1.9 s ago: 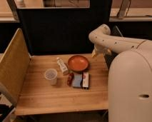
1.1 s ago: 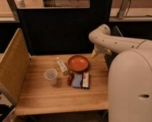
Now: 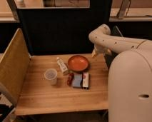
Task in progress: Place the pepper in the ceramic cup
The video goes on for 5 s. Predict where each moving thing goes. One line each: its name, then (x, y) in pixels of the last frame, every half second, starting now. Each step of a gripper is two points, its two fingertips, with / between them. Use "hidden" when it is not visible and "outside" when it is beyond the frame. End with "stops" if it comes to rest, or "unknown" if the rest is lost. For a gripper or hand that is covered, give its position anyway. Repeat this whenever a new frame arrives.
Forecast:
robot's right gripper: (93, 58)/(109, 55) (92, 59)/(107, 55) (85, 64)/(101, 59) (81, 67)/(98, 66) (80, 67)/(96, 68) (72, 73)/(87, 68) (66, 79)/(80, 71) (61, 82)/(76, 74) (60, 84)/(73, 76) (57, 84)/(71, 76) (61, 84)/(74, 77)

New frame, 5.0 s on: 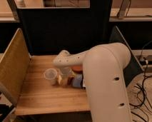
red pepper: (70, 79) (70, 79) (70, 79) (70, 79) (70, 79) (70, 79) (69, 80) (68, 80) (70, 75) (65, 67) (55, 64)
robot's right gripper: (61, 84)/(74, 77) (63, 82)/(77, 76) (60, 81)/(73, 74) (58, 86)/(71, 78) (59, 86)/(72, 79) (60, 86)/(73, 80) (62, 84)/(70, 80) (67, 82)/(68, 82) (70, 77)/(71, 77) (66, 68)/(67, 68) (57, 64)/(57, 64)

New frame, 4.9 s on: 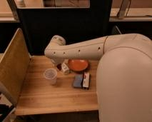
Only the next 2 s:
red pepper: (57, 64) (48, 66) stops
robot's right gripper: (58, 64)/(59, 64) (49, 66)/(49, 66) (47, 68)/(48, 67) (48, 68)/(49, 68) (45, 70)/(51, 66)

